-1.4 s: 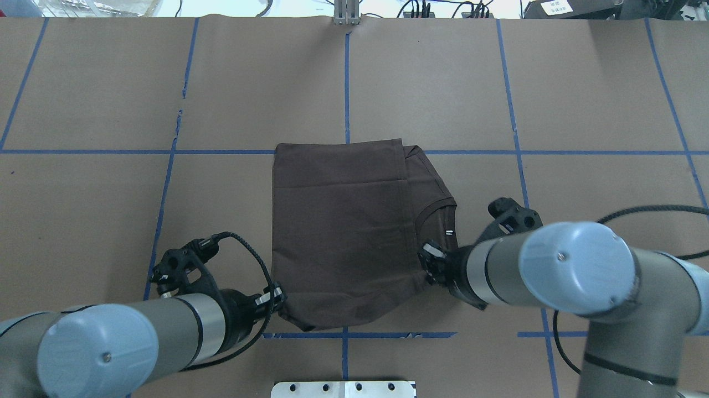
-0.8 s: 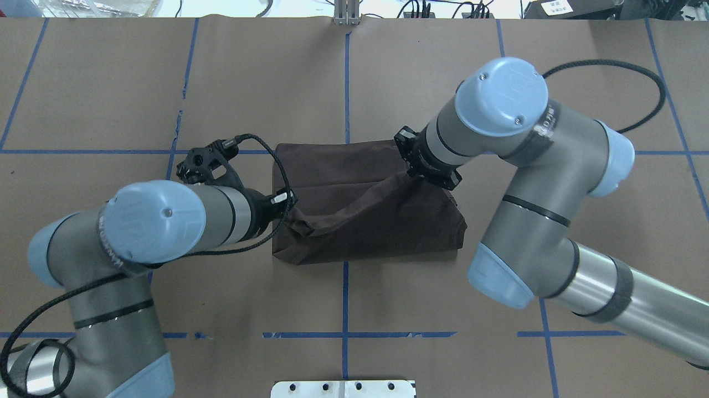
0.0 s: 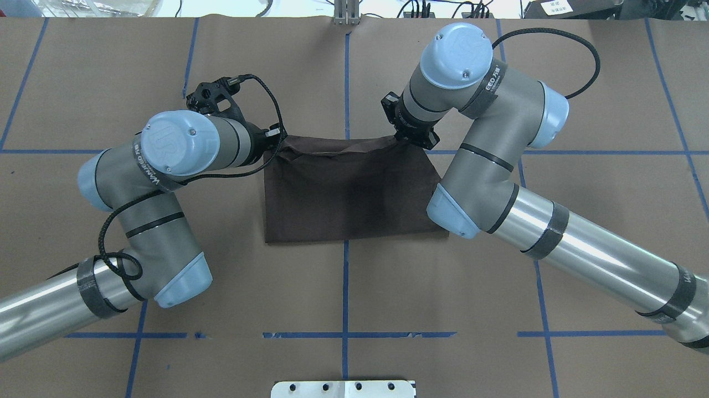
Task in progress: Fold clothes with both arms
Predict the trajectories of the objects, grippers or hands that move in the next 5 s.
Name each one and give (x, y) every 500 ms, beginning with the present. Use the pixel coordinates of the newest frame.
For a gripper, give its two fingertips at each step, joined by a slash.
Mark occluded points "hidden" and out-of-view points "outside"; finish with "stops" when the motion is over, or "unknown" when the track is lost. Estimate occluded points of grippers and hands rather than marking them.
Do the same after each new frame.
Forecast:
dark brown shirt: (353, 190) (353, 180) (356, 175) stops
robot's left gripper: (271, 145)/(272, 144) (265, 117)/(274, 113) (223, 87)/(258, 74) (126, 82)/(165, 83) outside outside outside outside outside outside outside
robot's right gripper: (399, 137)/(399, 137) (403, 109)/(404, 110) (435, 55)/(461, 74) (539, 33)/(576, 49) (668, 49)/outside outside (708, 127)/outside (700, 123)/outside (702, 126)/outside (700, 122)/outside (700, 120)/outside

